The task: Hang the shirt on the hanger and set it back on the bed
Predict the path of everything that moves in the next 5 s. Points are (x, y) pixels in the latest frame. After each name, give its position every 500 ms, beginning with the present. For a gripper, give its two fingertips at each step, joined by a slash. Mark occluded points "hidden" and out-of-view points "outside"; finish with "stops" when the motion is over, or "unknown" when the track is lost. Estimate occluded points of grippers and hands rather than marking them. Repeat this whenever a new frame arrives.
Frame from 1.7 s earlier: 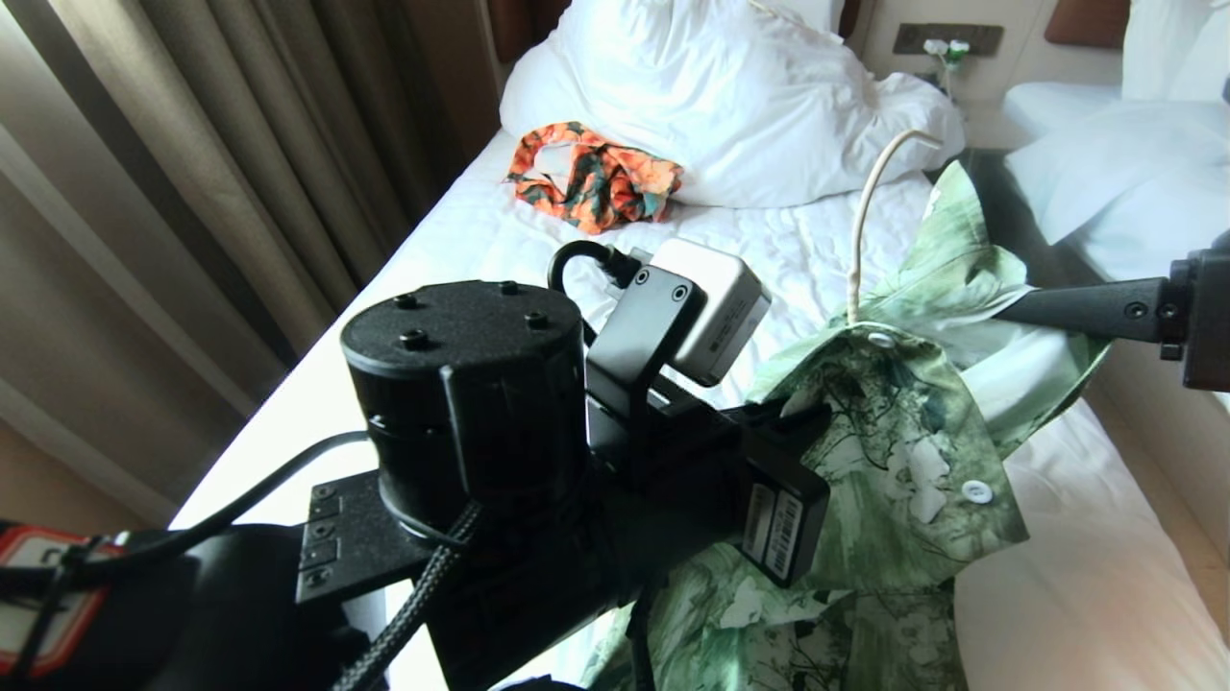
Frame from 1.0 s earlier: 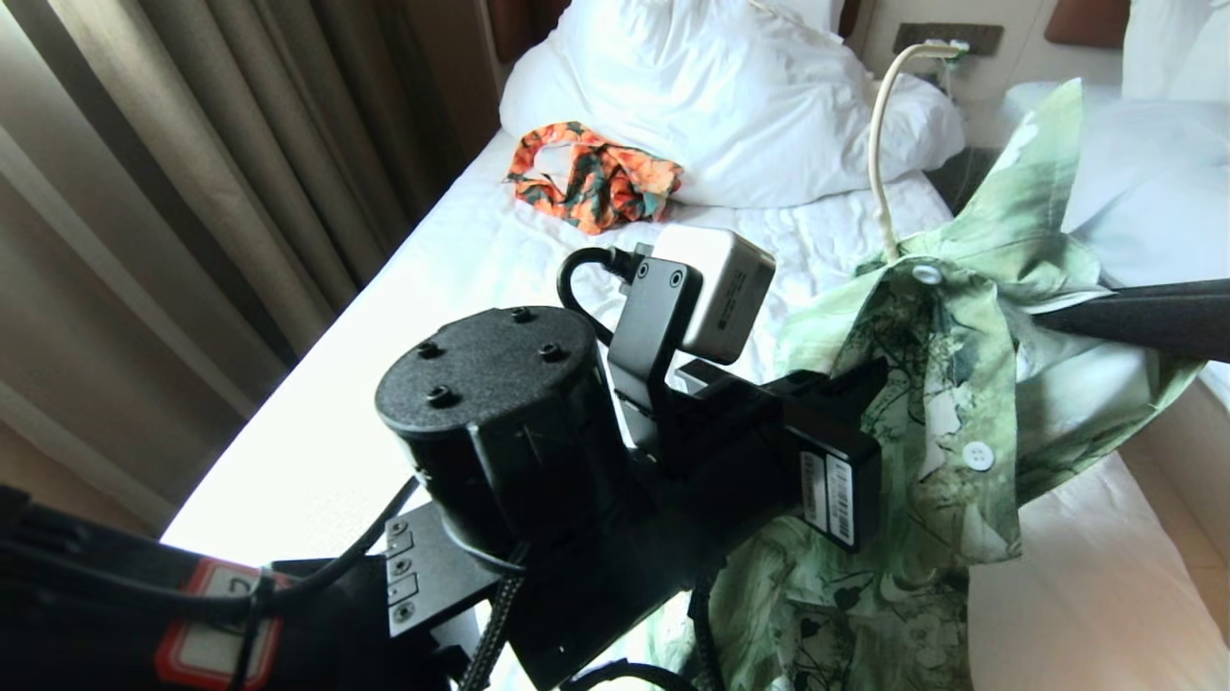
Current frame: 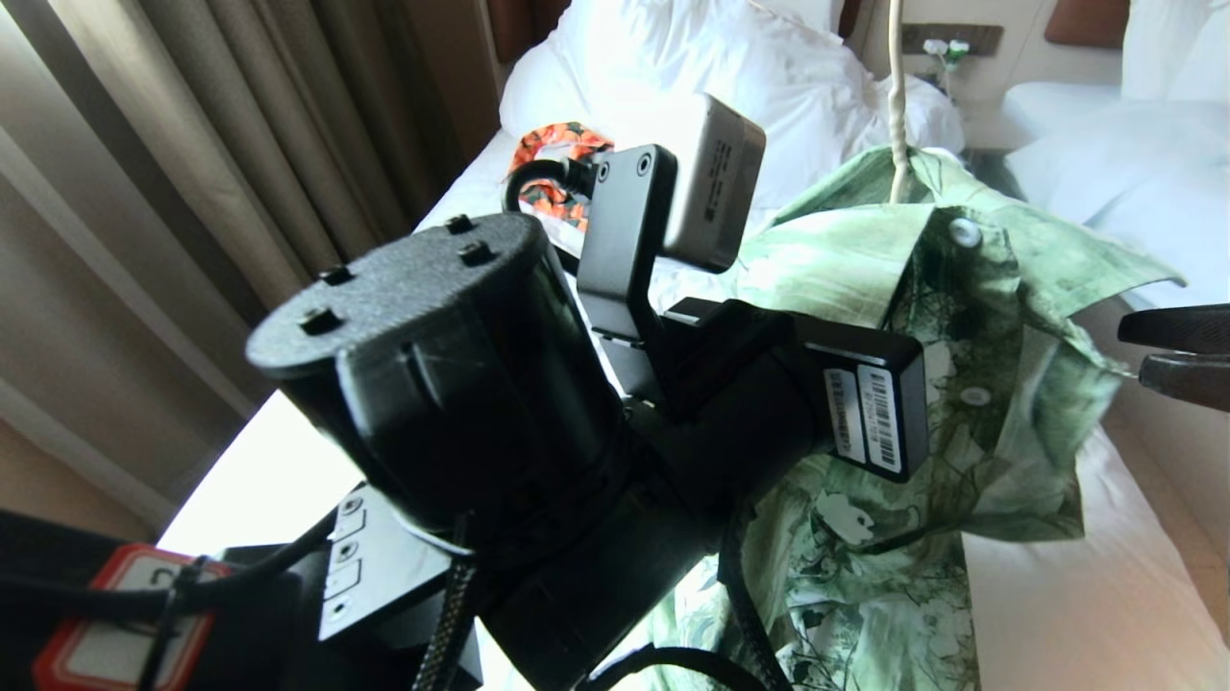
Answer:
green patterned shirt: (874, 403) (856, 394) (855, 410) (855, 418) (855, 432) (848, 454) (840, 467) (819, 479) (788, 470) (770, 461) (769, 413)
cream wire hanger: (880, 246) (873, 238) (879, 257) (885, 263) (892, 265) (895, 282) (896, 288) (885, 271) (880, 259) (884, 259) (894, 188)
robot's left gripper: (874, 269)/(884, 270) (867, 257)/(877, 258) (871, 270)/(881, 271) (879, 285)/(890, 286) (886, 288)/(897, 290) (898, 303)/(910, 306) (885, 315)/(914, 324) (772, 324)/(938, 395) (561, 328)/(704, 434) (327, 284)/(370, 318) (259, 325)/(260, 325)
robot's right gripper: (1099, 376)/(1079, 334) outside (1088, 92)/(1089, 94) (925, 150)/(969, 119) (816, 164)/(879, 112) (789, 162)/(794, 158) (796, 159)/(801, 155) (806, 112)/(812, 108) (823, 106)/(829, 103) (844, 100)/(850, 97) (876, 18)/(883, 15)

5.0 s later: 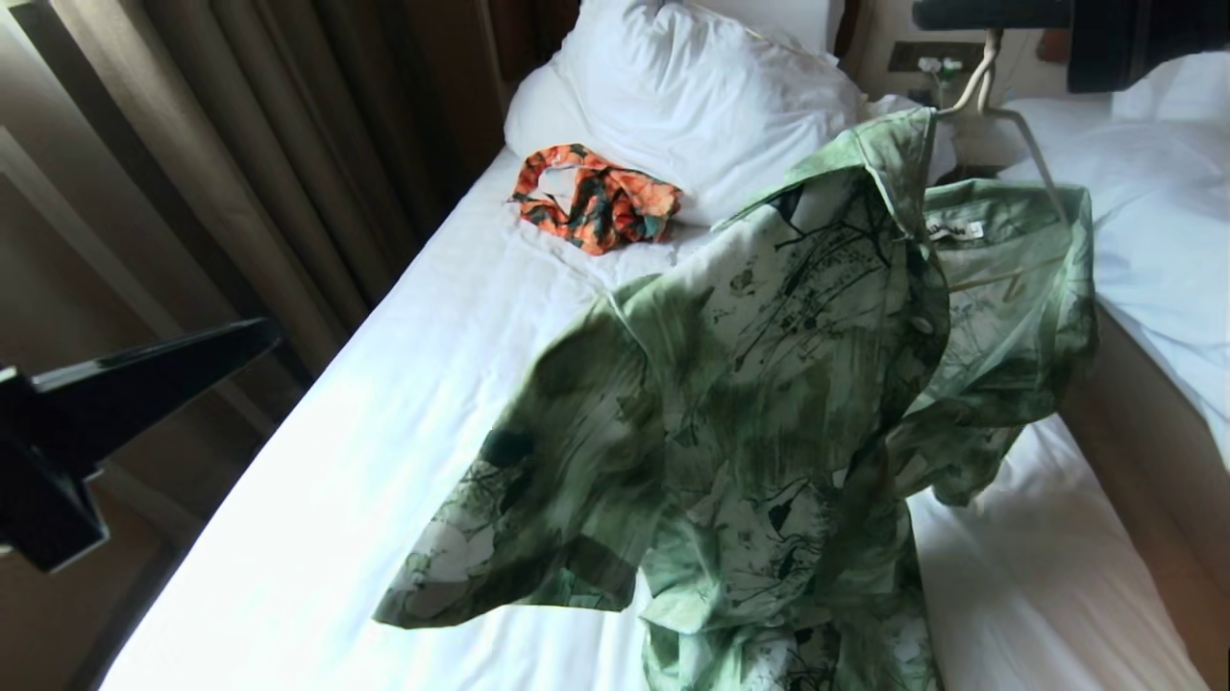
green patterned shirt: (769, 413) (778, 368) (787, 306) (788, 274) (810, 276) (817, 285) (817, 294) stops
cream wire hanger: (894, 188) (894, 134) (911, 75) (921, 56) (944, 64) (948, 76) (943, 87) (942, 91) (942, 88) stops
robot's left gripper: (259, 325)/(260, 325) (202, 364)/(204, 364) (183, 379)/(184, 379) (180, 378)/(181, 379) (194, 297)/(196, 298) (356, 283)/(427, 298) (457, 295)/(567, 343) (524, 317)/(616, 361) (552, 342)/(554, 343) (510, 408)/(512, 409) (483, 409)/(485, 410)
robot's right gripper: (876, 18)/(883, 15) outside outside outside outside outside outside outside outside outside outside

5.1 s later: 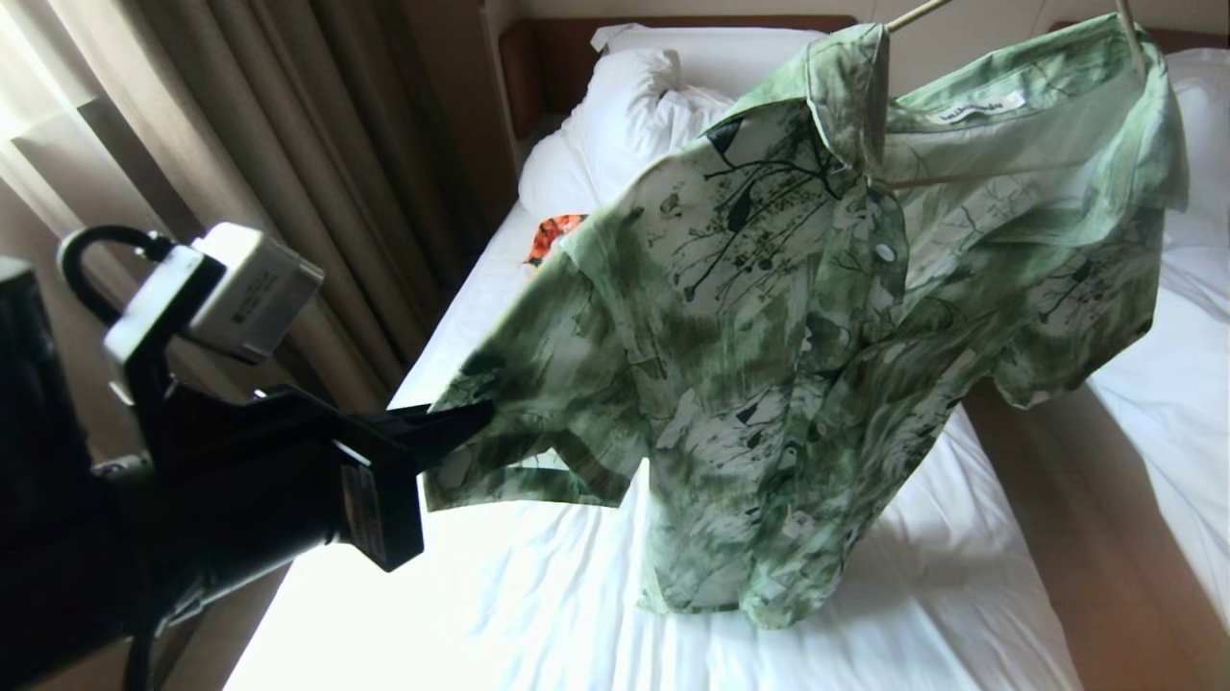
green patterned shirt: (817, 298) (844, 298) (854, 239) (876, 210) (892, 202) (908, 215) (913, 221) (910, 223) (896, 237) (840, 287) (785, 338)
cream wire hanger: (932, 86) (945, 81) (976, 35) (1008, 15) (1035, 8) (1066, 5) (1081, 4) (1075, 7) (1036, 24) (946, 87) (856, 151)
robot's left gripper: (476, 402)/(482, 404) (364, 366)/(435, 391) (160, 443)/(163, 443) outside outside outside outside outside (50, 462)/(53, 461) (289, 371)/(291, 371) (511, 346)/(513, 347)
robot's right gripper: outside outside outside outside outside outside outside outside outside outside (798, 41)/(804, 40)

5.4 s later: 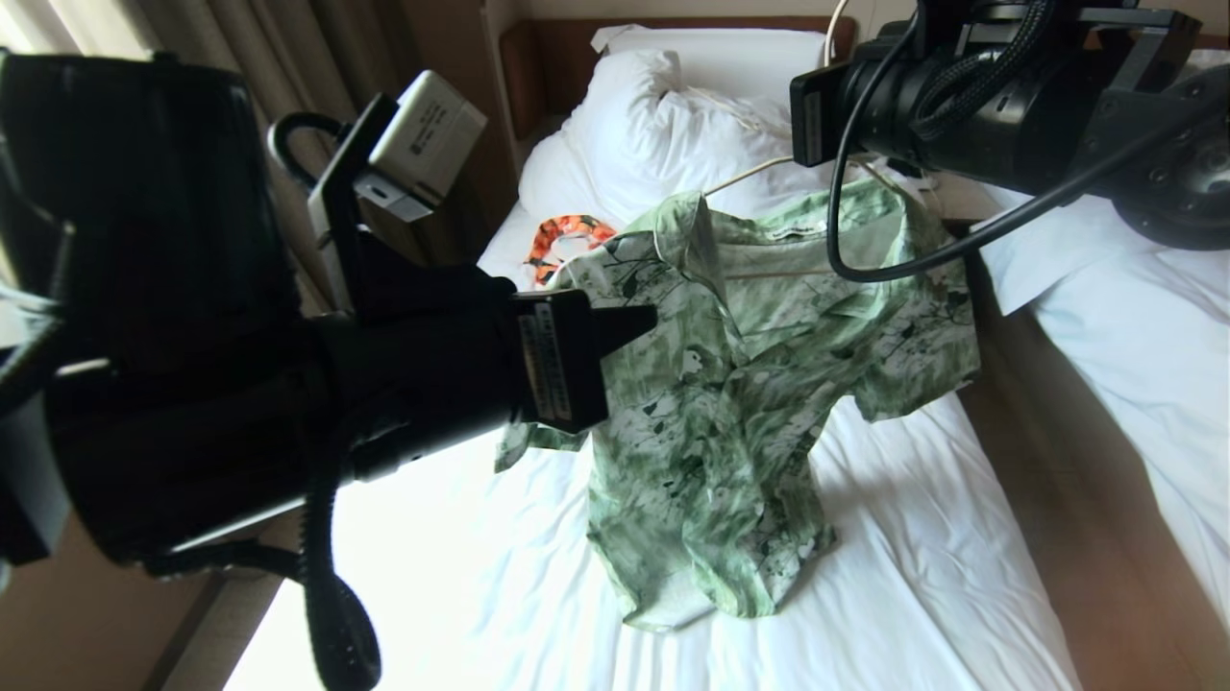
green patterned shirt: (740, 378) (740, 382) (740, 388) (742, 392) (740, 393) (690, 356) (663, 365) (687, 391) (727, 431) (768, 482) (765, 495)
cream wire hanger: (784, 202) (794, 206) (804, 213) (813, 217) (817, 217) (782, 208) (753, 225) (739, 246) (725, 265) (713, 298) (716, 391)
robot's left gripper: (645, 310)/(647, 310) (691, 309)/(762, 308) (682, 309)/(784, 306) (692, 283)/(768, 277) (644, 259)/(647, 258) (425, 267)/(428, 266) (393, 280)/(401, 277) (376, 323)/(436, 302) (405, 351)/(407, 351) (375, 392)/(376, 391) (308, 439)/(309, 439)
robot's right gripper: (768, 97)/(773, 95) (772, 101)/(778, 99) (779, 105)/(785, 103) (788, 106)/(794, 104) (803, 115)/(809, 113) (781, 121)/(787, 118) (746, 135)/(751, 133) (726, 158)/(731, 156) (715, 172)/(720, 169) (695, 192)/(700, 190) (723, 335)/(728, 335)

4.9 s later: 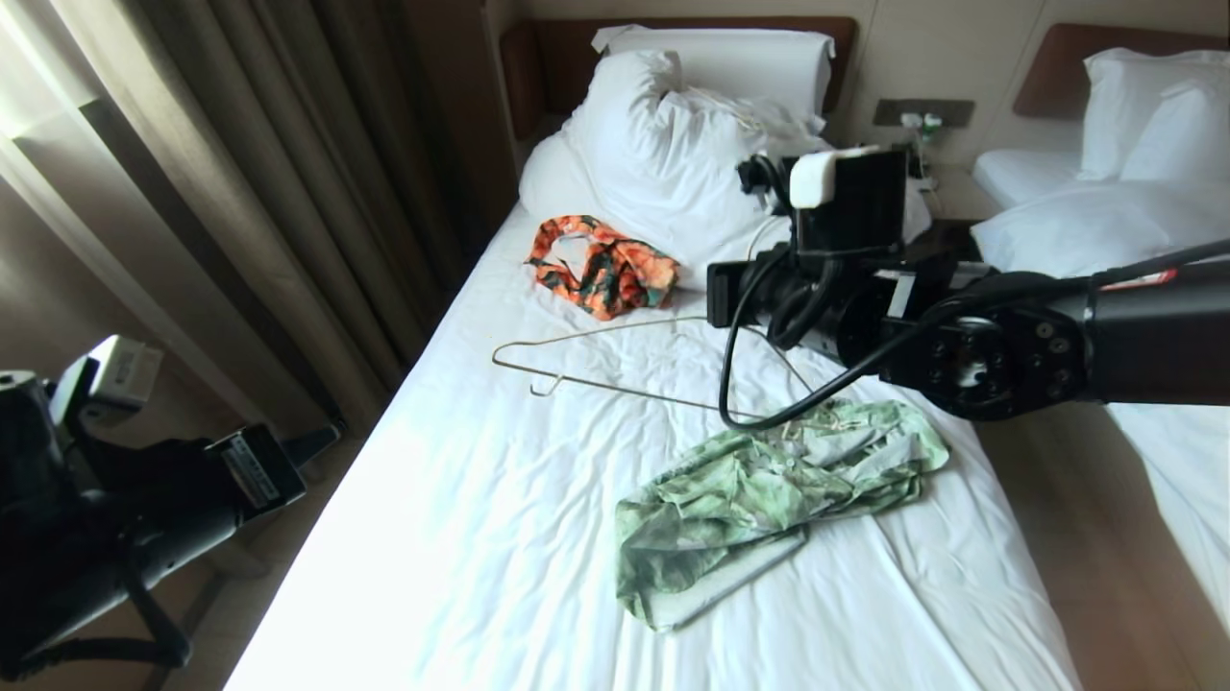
cream wire hanger: (696, 351) (768, 494) (765, 532) stops
robot's left gripper: (321, 431)/(323, 431) (273, 439)/(275, 439) (220, 463)/(222, 462) (142, 521)/(144, 520) outside outside outside outside outside outside outside
robot's right gripper: (702, 280)/(707, 279) (765, 425)/(769, 424) (766, 439)/(810, 428) (844, 458)/(848, 457) (1035, 407)/(1037, 406) outside outside outside outside outside outside

